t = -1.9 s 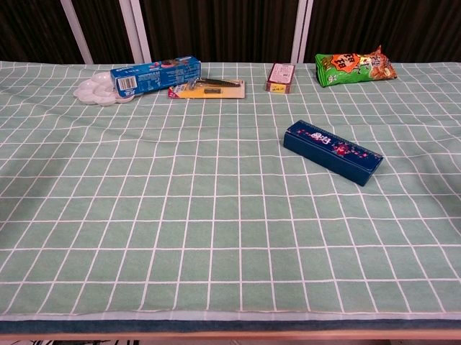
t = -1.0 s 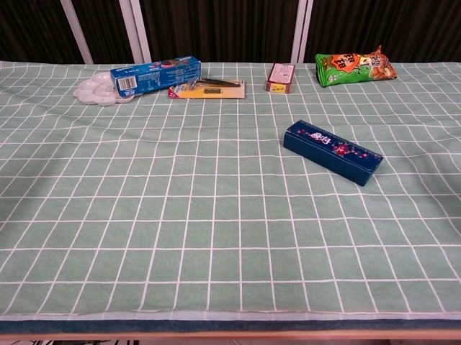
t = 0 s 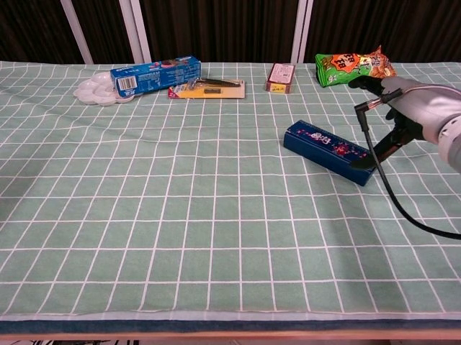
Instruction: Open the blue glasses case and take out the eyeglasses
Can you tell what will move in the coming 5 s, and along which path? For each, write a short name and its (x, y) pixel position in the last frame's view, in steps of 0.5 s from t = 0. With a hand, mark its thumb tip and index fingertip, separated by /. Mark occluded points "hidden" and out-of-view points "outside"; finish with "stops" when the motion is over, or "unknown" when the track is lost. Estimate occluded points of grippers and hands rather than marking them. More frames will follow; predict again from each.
five-fingered robot hand: (351, 165)/(349, 85) (341, 167)/(340, 92) (345, 170)/(345, 100) (361, 159)/(362, 91) (360, 154)/(363, 88) (338, 143)/(332, 88) (329, 138)/(320, 89) (329, 142)/(317, 97) (330, 149)/(316, 110) (330, 152)/(315, 119) (331, 153)/(316, 126)

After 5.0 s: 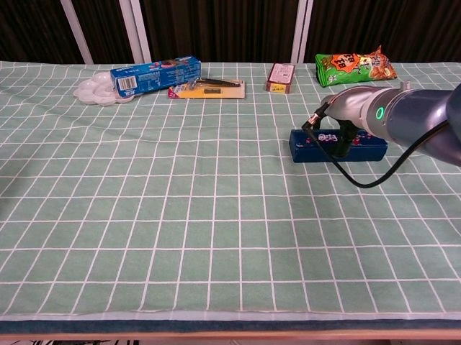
blue glasses case: (338, 146) (338, 146) (336, 147) (335, 145) (333, 140) (331, 139) (331, 139) (331, 139) (316, 148) (329, 160) (365, 167)
thin-framed eyeglasses: hidden hidden hidden hidden hidden hidden hidden hidden hidden (354, 159) (379, 157)
five-fingered robot hand: (331, 153)/(316, 126) (331, 155)/(316, 127) (329, 152)/(315, 129) (323, 138)/(311, 123) (316, 122)/(306, 98) (315, 122)/(321, 109) (341, 150)/(351, 131) (323, 172)/(333, 144) (322, 189)/(324, 149) (362, 194)/(367, 164) (411, 188)/(410, 174)

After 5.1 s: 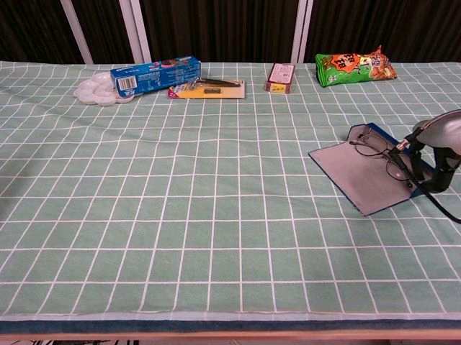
blue glasses case: (373, 168) (393, 167) (399, 167) (399, 167) (399, 167) (399, 169) (398, 175) stops
thin-framed eyeglasses: (385, 157) (396, 149) (398, 149) (398, 149) (397, 149) (394, 151) (384, 156) stops
five-fingered robot hand: (421, 187)/(418, 176) (445, 171)/(439, 159) (435, 155)/(428, 136) (412, 147)/(402, 104) (396, 148)/(392, 114) (385, 159)/(379, 131) (366, 167)/(357, 137) (368, 145)/(360, 125) (378, 140)/(372, 127) (389, 141)/(385, 131) (395, 145)/(392, 137)

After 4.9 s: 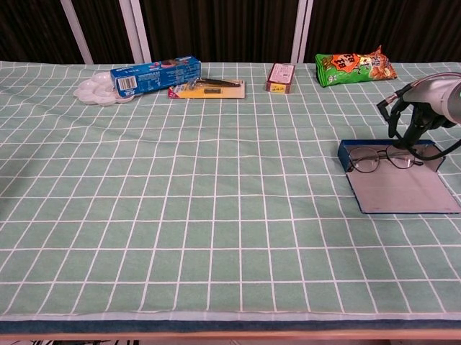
blue glasses case: (398, 176) (398, 176) (398, 177) (397, 178) (385, 178) (357, 177) (318, 175) (277, 174) (250, 162) (235, 155) (227, 149)
thin-framed eyeglasses: (383, 158) (383, 158) (384, 159) (382, 159) (370, 157) (344, 156) (306, 153) (266, 152) (241, 141) (229, 135) (226, 129)
five-fingered robot hand: (394, 144)/(391, 137) (397, 147)/(395, 141) (398, 149)/(395, 142) (395, 149)/(394, 143) (383, 146)/(382, 139) (357, 144)/(356, 137) (316, 142)/(317, 135) (274, 140)/(278, 133) (245, 132)/(253, 122) (233, 126)/(243, 116) (230, 119)/(240, 110)

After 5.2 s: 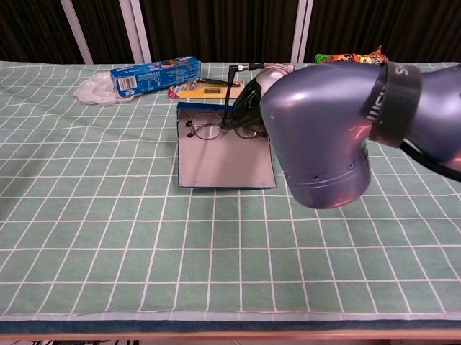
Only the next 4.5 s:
blue glasses case: (225, 146) (224, 142) (223, 134) (224, 131) (222, 131) (221, 137) (227, 145) stops
thin-framed eyeglasses: (226, 127) (227, 123) (225, 116) (228, 116) (233, 143) (250, 203) stops
five-fingered robot hand: (229, 116)/(238, 107) (230, 114)/(236, 101) (230, 106)/(234, 93) (231, 103)/(235, 89) (230, 103)/(234, 88) (229, 111)/(233, 88) (224, 118)/(240, 70) (223, 117)/(241, 60) (306, 125)/(304, 39) outside

